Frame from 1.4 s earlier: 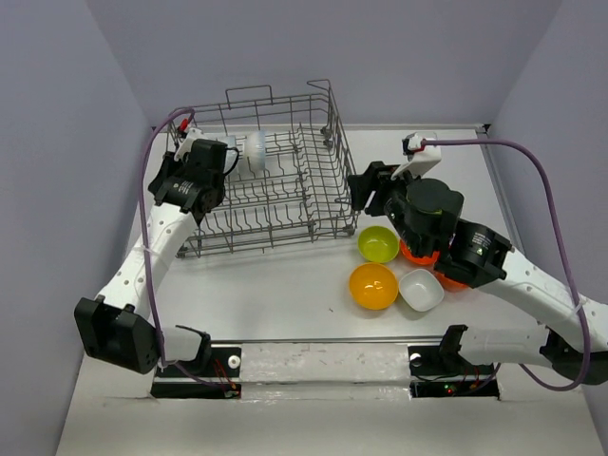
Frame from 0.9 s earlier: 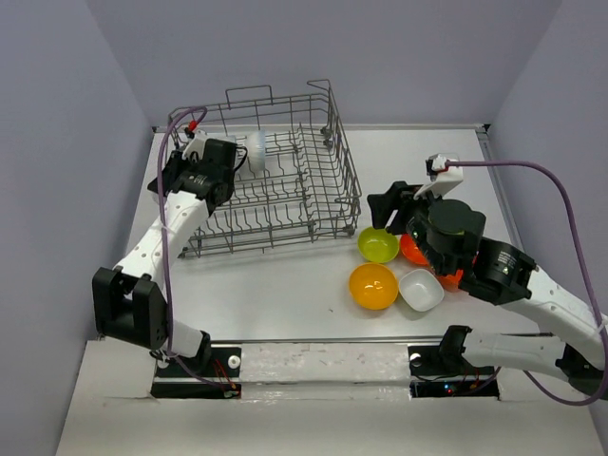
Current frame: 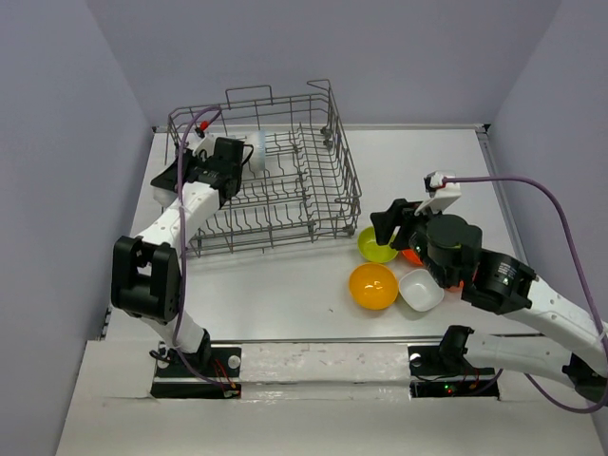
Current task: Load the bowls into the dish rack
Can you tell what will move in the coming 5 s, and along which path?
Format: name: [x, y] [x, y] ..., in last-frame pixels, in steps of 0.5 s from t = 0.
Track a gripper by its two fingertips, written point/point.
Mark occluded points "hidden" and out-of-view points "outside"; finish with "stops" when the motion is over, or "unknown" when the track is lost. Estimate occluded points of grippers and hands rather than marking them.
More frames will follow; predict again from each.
round white bowl: [170, 190] [174, 190] [178, 190] [182, 190] [182, 190] [180, 191] [178, 190] [181, 191] [185, 192] [188, 193] [191, 195]
robot's left gripper: [155, 182]/[156, 183] [158, 181]/[159, 182] [162, 183]/[163, 184] [171, 188]/[172, 189] [173, 189]/[174, 190] [167, 187]/[168, 188] [166, 184]/[167, 185] [171, 185]/[172, 186] [180, 188]/[181, 188] [184, 188]/[185, 189] [189, 188]/[190, 190]
robot's right gripper: [372, 211]/[394, 209] [375, 216]/[397, 213] [382, 215]/[405, 213] [388, 215]/[411, 214] [391, 214]/[415, 214] [391, 214]/[415, 214] [390, 214]/[414, 214] [390, 214]/[415, 214] [391, 215]/[416, 215] [391, 216]/[416, 215] [379, 218]/[407, 217]

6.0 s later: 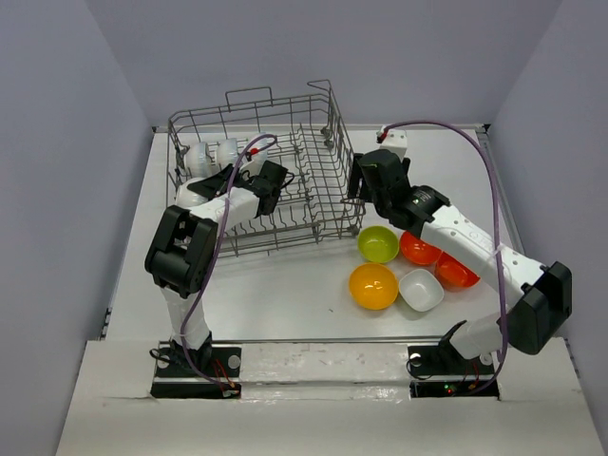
round white bowl: [192, 196] [192, 196] [193, 197] [196, 199] [197, 202] [199, 205] stops
robot's left gripper: [192, 188]/[193, 190] [192, 188]/[193, 190] [194, 189]/[195, 191] [199, 191]/[200, 194] [200, 192]/[202, 196] [206, 199]/[209, 204] [205, 198]/[212, 206] [205, 197]/[216, 206] [200, 197]/[213, 204] [197, 199]/[212, 204] [197, 196]/[226, 202]
robot's right gripper: [356, 180]/[384, 182] [357, 180]/[367, 181] [357, 182]/[359, 182] stops

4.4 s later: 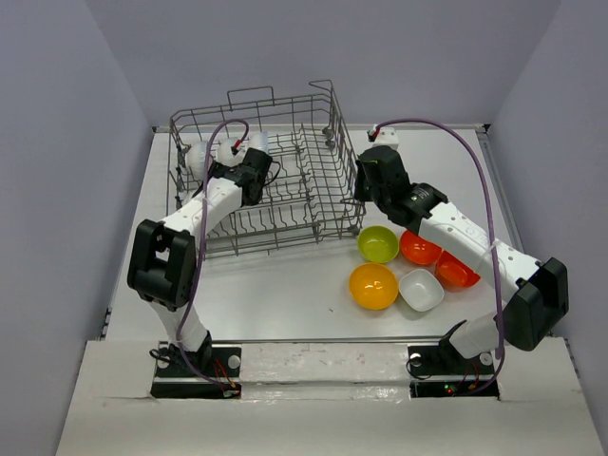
robot's left gripper: [198, 198]/[212, 204] [197, 197]/[225, 204] [192, 189]/[222, 192] [170, 166]/[206, 161] [164, 154]/[204, 145] [189, 171]/[226, 167] [203, 173]/[239, 172] [206, 174]/[242, 173] stops
robot's right gripper: [357, 182]/[359, 182] [357, 182]/[358, 182] [357, 182]/[358, 182] [357, 182]/[359, 182] [353, 151]/[375, 153] [415, 203]/[441, 210] [401, 255]/[418, 257] [388, 270]/[402, 272] [383, 272]/[397, 275] [383, 277]/[394, 279] [383, 283]/[392, 285]

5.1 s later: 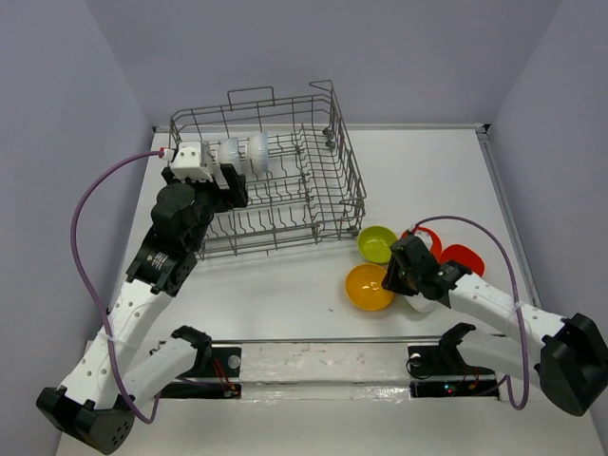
yellow-orange bowl: [370, 287] [367, 275] [362, 226] [336, 195] [312, 177] [300, 180] [290, 180] [270, 172] [248, 163] [232, 157] [220, 158]
robot's left gripper: [208, 176]/[243, 175] [208, 178]/[243, 177] [238, 176]/[270, 180] [271, 185]/[297, 192] [272, 184]/[297, 187] [280, 178]/[283, 178] [271, 178]/[272, 178] [235, 158]/[236, 157] [208, 150]/[209, 150] [204, 151]/[205, 151] [202, 156]/[202, 156]
robot's right gripper: [383, 283]/[391, 285] [388, 279]/[388, 279] [388, 225]/[388, 225] [363, 192]/[363, 192] [333, 171]/[334, 171] [325, 172]/[325, 172] [321, 162]/[336, 163] [341, 151]/[359, 152] [360, 152]/[378, 154] [360, 171]/[366, 171] [357, 182]/[360, 182]

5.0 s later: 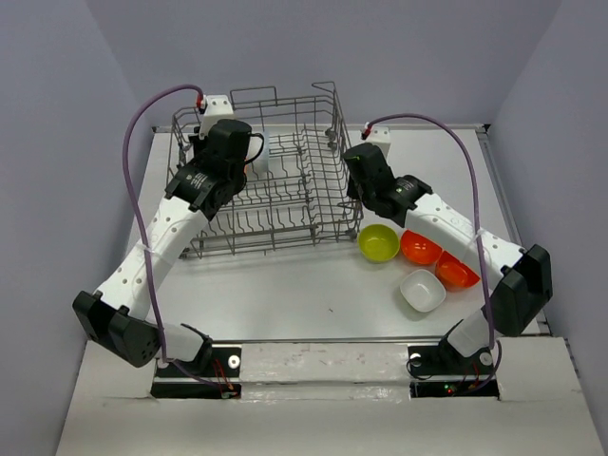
yellow-orange bowl: [221, 158] [206, 165] [214, 179] [219, 183] [224, 188] [229, 193] [231, 194] [233, 195] [235, 198] [236, 200] [238, 203]
robot's left gripper: [202, 155]/[203, 155] [190, 162]/[190, 162] [200, 173]/[201, 173] [209, 175]/[209, 175] [216, 179]/[217, 179] [221, 182]/[221, 183] [221, 185]/[222, 185] [224, 186]/[225, 186] [232, 189]/[232, 190] [234, 190]/[235, 191] [239, 192]/[239, 193]
robot's right gripper: [357, 181]/[360, 181] [356, 190]/[358, 190] [355, 192]/[357, 192] stops

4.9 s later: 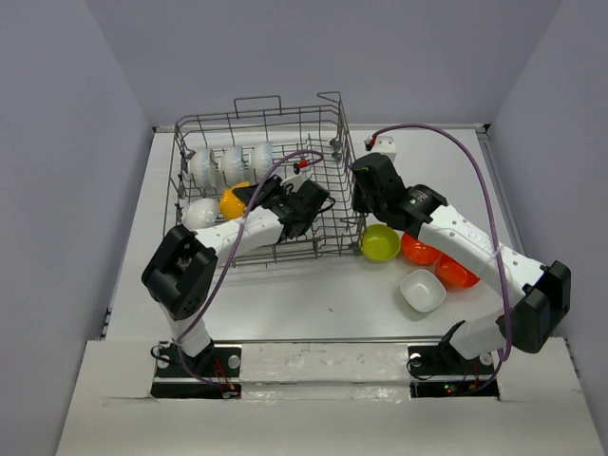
yellow-orange bowl: [237, 202] [240, 206] [245, 212] [244, 213] [240, 216] hidden hidden hidden hidden hidden hidden
robot's left gripper: [237, 192]/[238, 192] [243, 197]/[243, 198] [249, 200]/[251, 203] [253, 199]/[258, 204] [242, 192]/[248, 196] [236, 187]/[244, 191] [218, 168]/[229, 169] [218, 166]/[230, 168] [216, 170]/[230, 171] stops
robot's right gripper: [358, 194]/[360, 194] [361, 196]/[363, 196] [361, 197]/[363, 197] [361, 197]/[362, 197] [361, 197]/[362, 197] [360, 197]/[362, 197] [350, 201]/[352, 201] [338, 203]/[349, 202] [336, 179]/[361, 180] [368, 167]/[398, 172] [392, 191]/[423, 199]

